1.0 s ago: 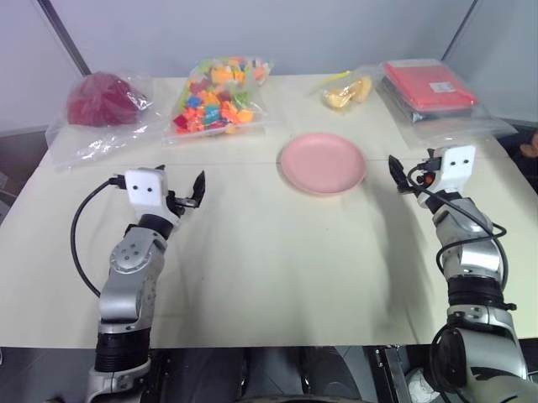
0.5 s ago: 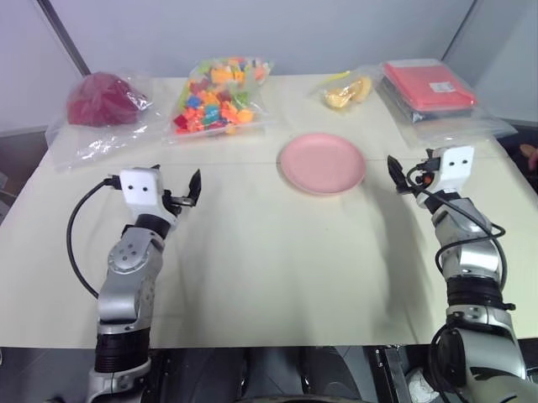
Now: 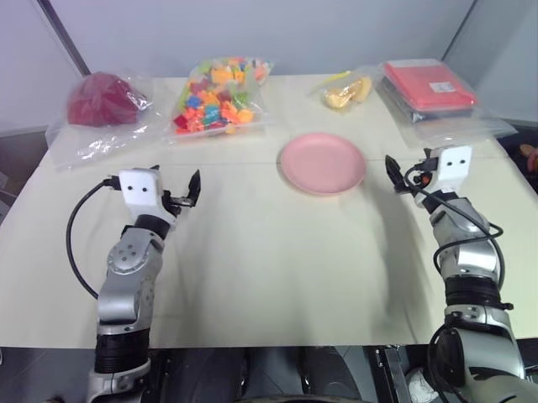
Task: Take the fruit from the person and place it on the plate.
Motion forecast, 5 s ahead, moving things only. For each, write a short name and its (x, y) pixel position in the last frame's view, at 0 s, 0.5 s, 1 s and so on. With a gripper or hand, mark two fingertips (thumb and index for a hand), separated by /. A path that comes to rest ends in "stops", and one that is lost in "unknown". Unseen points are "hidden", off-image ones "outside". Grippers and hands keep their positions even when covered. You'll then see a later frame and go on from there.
yellow-red peach: hidden hidden (487, 59) (328, 92) (283, 100) (284, 100) (282, 100) (280, 101) (293, 113) (311, 147) (308, 170)
left gripper: (158, 165)/(198, 169) (158, 166)/(198, 170) (158, 166)/(198, 170) (153, 164)/(194, 168) (152, 162)/(192, 168) (192, 138)/(230, 148) (245, 103)/(280, 117) (263, 99)/(296, 113) (279, 111)/(307, 126) (301, 129)/(327, 146) (302, 130)/(331, 148)
right gripper: (387, 154)/(425, 149) (386, 155)/(424, 149) (384, 155)/(422, 149) (383, 156)/(421, 149) (361, 170)/(390, 150) (349, 175)/(376, 151) (343, 175)/(371, 151) stops
human hand: outside outside (489, 32)/(442, 59) (327, 63)/(314, 80) (281, 69)/(277, 83) (281, 69)/(278, 84) (280, 69)/(277, 84) (278, 70)/(278, 85) (347, 91)/(349, 107) (451, 127)/(455, 140) outside

